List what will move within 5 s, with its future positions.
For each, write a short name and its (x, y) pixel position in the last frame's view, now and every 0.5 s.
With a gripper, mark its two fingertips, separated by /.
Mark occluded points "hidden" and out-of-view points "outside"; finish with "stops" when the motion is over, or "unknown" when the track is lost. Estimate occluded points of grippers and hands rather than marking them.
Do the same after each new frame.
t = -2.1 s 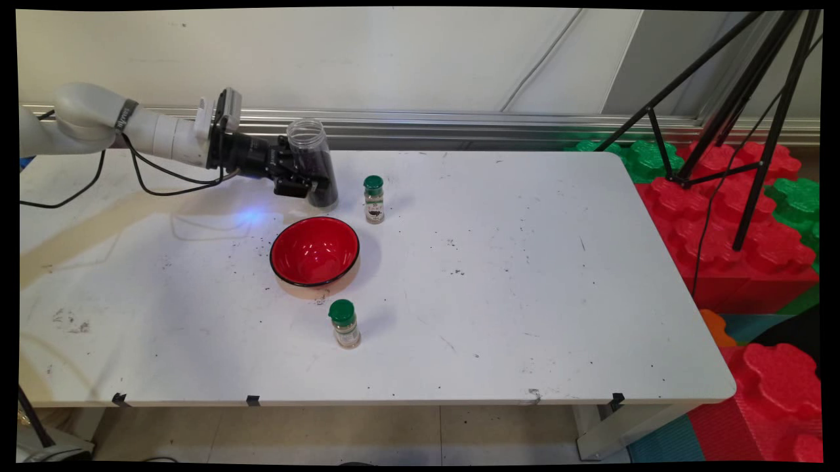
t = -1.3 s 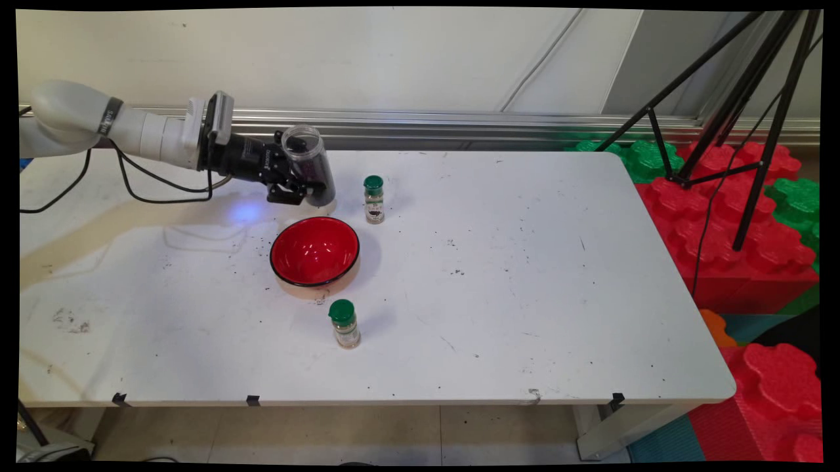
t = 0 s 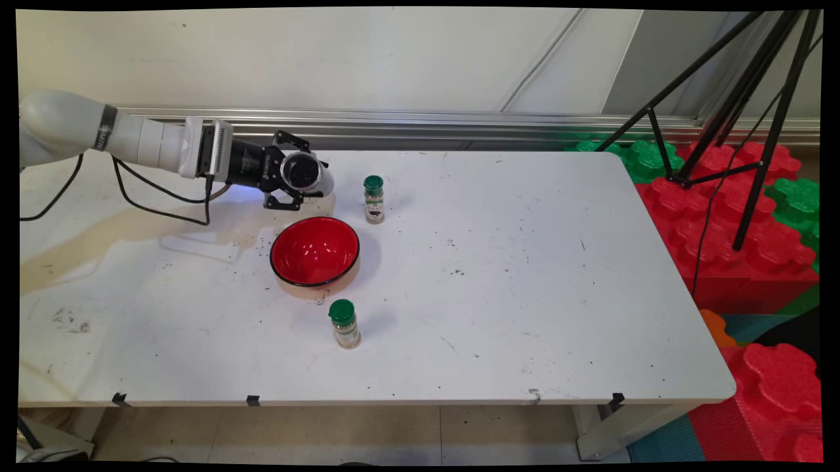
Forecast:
clear jar of black grains: (307, 173) (307, 177) (307, 181) (307, 184) (308, 188) (310, 191) (311, 190) (313, 188) (315, 185) stops
black two-finger gripper: (323, 195)/(324, 163) (322, 195)/(325, 164) (320, 195)/(327, 166) (321, 194)/(328, 170) (323, 195)/(330, 174) (324, 195)/(333, 178) (325, 193)/(334, 177) (327, 190)/(336, 176) (329, 185)/(337, 174) (331, 179)/(338, 172) (333, 175)/(339, 171)

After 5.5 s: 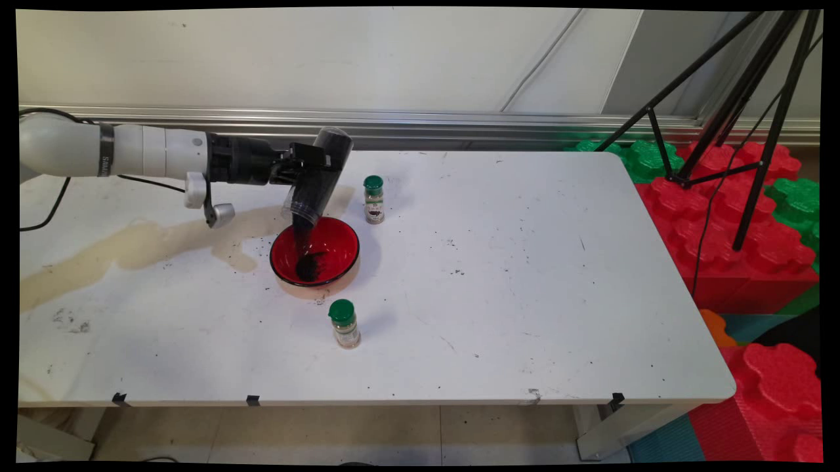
clear jar of black grains: (319, 178) (319, 177) (320, 176) (320, 177) (318, 178) (315, 178) (310, 176) (304, 171) (300, 165) (297, 157) (295, 145)
black two-finger gripper: (333, 172)/(340, 169) (334, 170)/(340, 169) (334, 169)/(341, 168) (334, 169)/(341, 168) (332, 174)/(339, 169) (330, 179)/(336, 167) (325, 181)/(331, 164) (320, 181)/(325, 157) (317, 178)/(321, 150) (315, 173)/(318, 143) (312, 167)/(313, 134)

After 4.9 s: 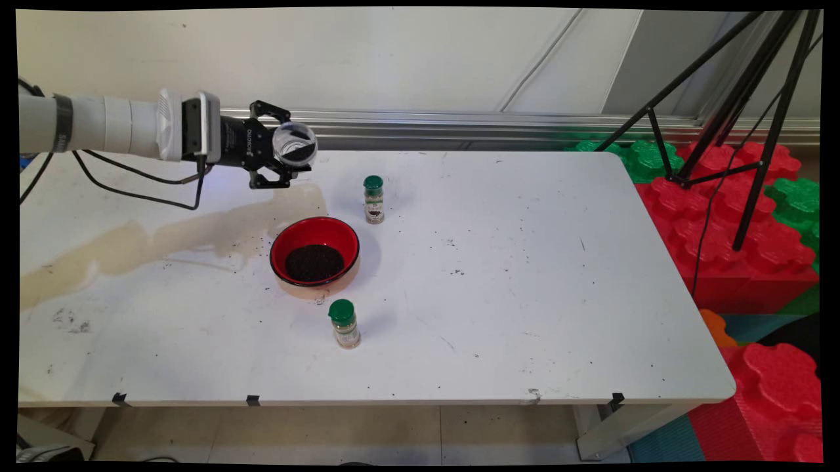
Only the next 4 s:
clear jar of black grains: (295, 147) (298, 138) (303, 133) (312, 130) (322, 128) (327, 137) (331, 148) (333, 153) (336, 158)
black two-finger gripper: (312, 168)/(314, 135) (315, 162)/(313, 130) (321, 156)/(318, 127) (330, 152)/(325, 126) (339, 149)/(333, 127) (344, 155)/(339, 134) (348, 165)/(343, 144) (350, 169)/(345, 149) (353, 174)/(348, 153)

